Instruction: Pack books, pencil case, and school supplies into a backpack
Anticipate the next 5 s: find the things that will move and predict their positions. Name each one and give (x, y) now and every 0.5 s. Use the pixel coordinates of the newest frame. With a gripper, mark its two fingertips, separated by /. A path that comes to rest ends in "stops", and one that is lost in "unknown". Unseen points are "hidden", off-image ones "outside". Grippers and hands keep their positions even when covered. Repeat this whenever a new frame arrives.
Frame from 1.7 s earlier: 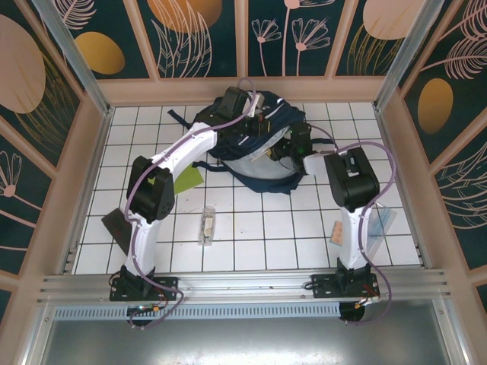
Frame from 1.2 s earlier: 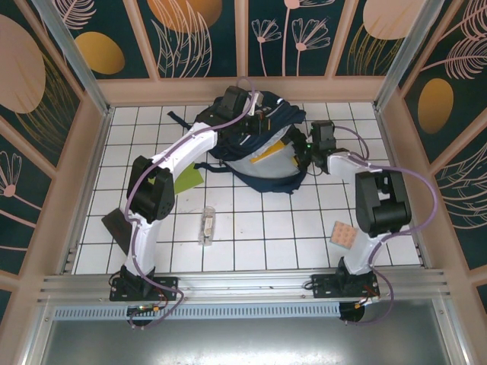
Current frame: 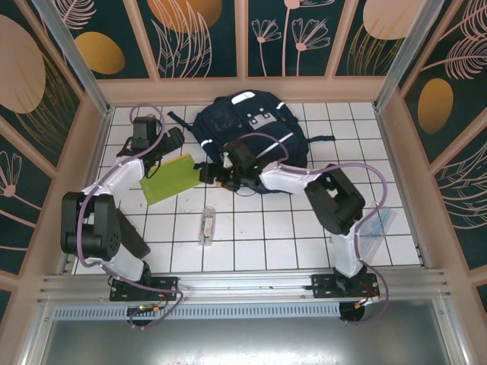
green notebook with yellow spine: (170, 179) (170, 179) (166, 179) (170, 176) (169, 176) (175, 179) (182, 181) (186, 181) (186, 180) stops
left gripper: (180, 132)/(183, 142) (169, 144)/(173, 152) (167, 157)/(171, 164) (181, 157)/(186, 163) (161, 147)/(166, 155) (168, 159)/(173, 167) (174, 165)/(179, 172) (177, 168)/(182, 176) (175, 176)/(178, 184) (176, 175)/(180, 183) (177, 173)/(181, 180)
right gripper: (201, 171)/(216, 183) (181, 174)/(197, 185) (174, 161)/(190, 173) (182, 148)/(193, 160) (193, 154)/(208, 165) (193, 162)/(207, 173) (194, 170)/(206, 180) (196, 176)/(204, 184) (193, 172)/(198, 179) stops

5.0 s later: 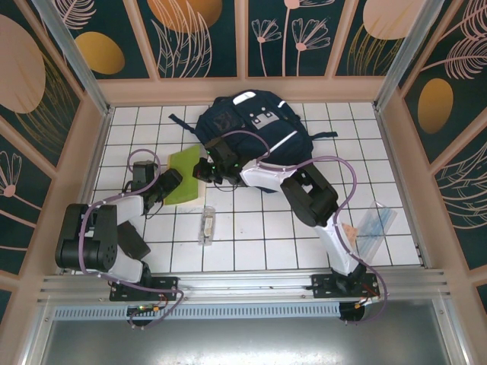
green notebook with yellow spine: (185, 177) (197, 168) (202, 166) (206, 165) (209, 165) (196, 149) (192, 139) (197, 136) (220, 135) (272, 137) (323, 138)
left gripper: (177, 173)/(181, 180) (170, 154)/(174, 162) (174, 155)/(178, 162) (181, 161)/(184, 166) (188, 166)/(190, 170) (178, 154)/(180, 157) (176, 148)/(179, 150) (182, 148)/(185, 149) (201, 148)/(203, 151) (238, 149)/(240, 156) (276, 151)/(276, 161)
right gripper: (194, 170)/(197, 176) (200, 154)/(203, 159) (208, 155)/(211, 159) (217, 159)/(219, 163) (225, 163)/(227, 167) (220, 157)/(233, 172) (212, 153)/(227, 170) (204, 151)/(215, 165) (220, 150)/(226, 161) (268, 152)/(272, 159) (317, 154)/(319, 157)

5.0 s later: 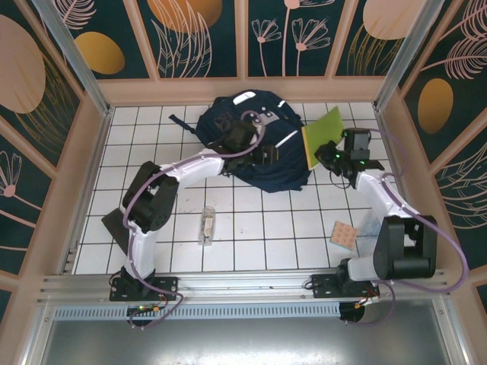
green notebook with yellow spine: (323, 138) (333, 143) (335, 144) (326, 147) (310, 151) (279, 155) (261, 146) (258, 144) hidden hidden hidden
left gripper: (276, 151)/(276, 161) (285, 161)/(281, 174) (276, 169)/(273, 175) (270, 156)/(269, 160) (266, 141)/(266, 144) (264, 136)/(264, 139) (264, 133)/(264, 136) (262, 129)/(262, 132) (261, 130)/(261, 133) (259, 135)/(261, 139) (239, 139)/(239, 147)
right gripper: (317, 154)/(319, 157) (324, 159)/(326, 162) (326, 160)/(328, 163) (318, 162)/(321, 166) (305, 165)/(307, 169) (277, 163)/(279, 167) (266, 155)/(268, 159) (269, 146)/(274, 162) (275, 145)/(285, 166) (279, 150)/(295, 169) (258, 155)/(275, 174)

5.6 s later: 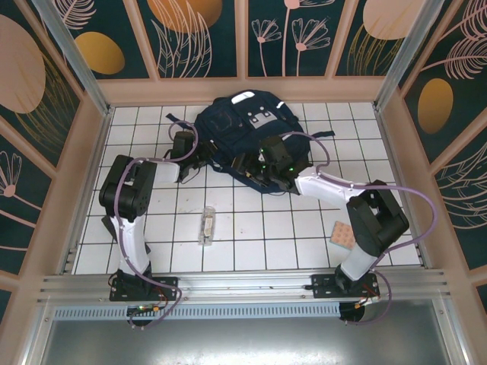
left gripper: (214, 144)/(212, 157) (217, 148)/(219, 153) (218, 149)/(219, 152) (217, 149)/(218, 152) (215, 149)/(217, 153) (214, 150)/(216, 153) (215, 141)/(212, 154) (215, 130)/(207, 156) (210, 150)/(204, 174) (218, 160)/(218, 164) (218, 163)/(218, 166)
right gripper: (234, 162)/(251, 181) (224, 173)/(238, 187) (221, 176)/(226, 183) (233, 177)/(237, 182) (250, 179)/(253, 183) (267, 180)/(269, 184) (248, 178)/(251, 182) (221, 175)/(224, 179) (213, 169)/(216, 174) (228, 184)/(231, 189) (269, 182)/(272, 186)

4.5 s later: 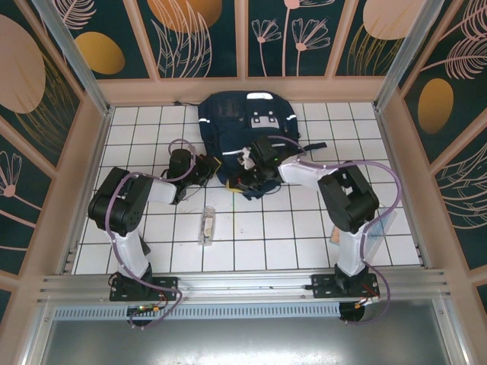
navy blue backpack: (248, 142) (248, 142) (249, 138) (251, 138) (254, 139) (256, 140) (255, 140) (250, 138) (244, 137) (238, 136) (234, 135)
left gripper: (218, 160)/(218, 164) (218, 163)/(218, 166) (213, 152)/(214, 155) (209, 137)/(201, 157) (210, 149)/(204, 163) (211, 159)/(210, 165) (209, 157)/(210, 160) (203, 149)/(204, 152) (197, 141)/(199, 144) (201, 152)/(202, 155) (206, 161)/(207, 164)
right gripper: (228, 184)/(231, 189) (269, 182)/(272, 186) (260, 179)/(263, 183) (221, 177)/(224, 181) (217, 181)/(220, 185) (237, 185)/(239, 189) (268, 185)/(270, 188) (266, 176)/(268, 180) (263, 167)/(266, 171) (246, 172)/(249, 177) (237, 177)/(240, 182)

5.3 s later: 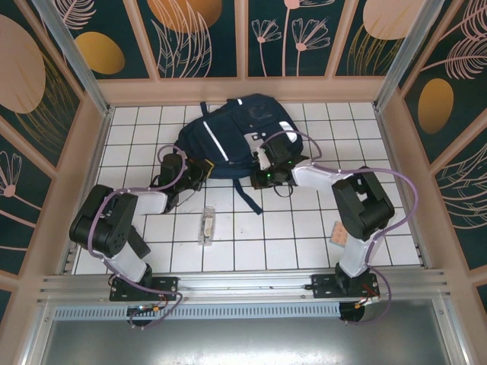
left gripper: (211, 163)/(212, 167) (211, 162)/(212, 165) (204, 162)/(204, 166) (206, 153)/(207, 159) (209, 149)/(210, 155) (211, 149)/(213, 154) (214, 149)/(216, 154) (222, 158)/(224, 164) (224, 161)/(225, 164) stops
right gripper: (253, 180)/(255, 185) (255, 177)/(257, 181) (257, 164)/(261, 172) (247, 151)/(250, 161) (241, 149)/(243, 159) (237, 153)/(238, 163) (235, 156)/(237, 165) (268, 151)/(274, 159) (276, 151)/(279, 156) (269, 139)/(280, 157) (275, 137)/(287, 157)

